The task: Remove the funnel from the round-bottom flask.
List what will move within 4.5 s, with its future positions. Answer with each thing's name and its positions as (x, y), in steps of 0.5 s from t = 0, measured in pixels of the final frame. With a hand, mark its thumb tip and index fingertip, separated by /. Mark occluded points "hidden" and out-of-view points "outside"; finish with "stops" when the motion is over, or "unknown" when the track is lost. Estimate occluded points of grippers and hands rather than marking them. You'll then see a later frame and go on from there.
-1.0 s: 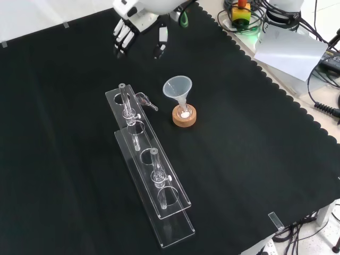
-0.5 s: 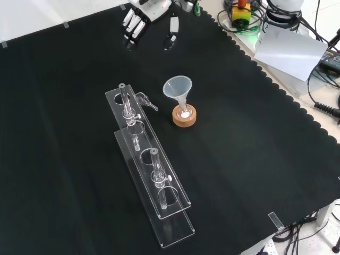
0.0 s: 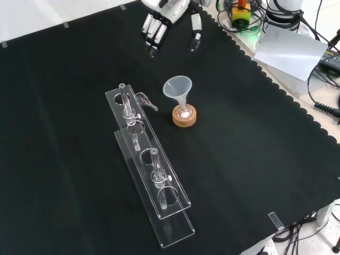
translucent plastic funnel: (178, 91) (178, 91) (178, 91) (178, 91) (178, 91) (179, 91) (179, 90) (181, 87) (181, 80) (183, 73)
five-fingered robot hand: (192, 50)/(152, 56) (199, 59)/(156, 69) (206, 68)/(161, 81) (203, 76)/(160, 92) (203, 81)/(159, 98) (200, 84)/(158, 101) (198, 86)/(159, 103) (198, 85)/(162, 99) (199, 78)/(162, 92) (201, 72)/(164, 84)

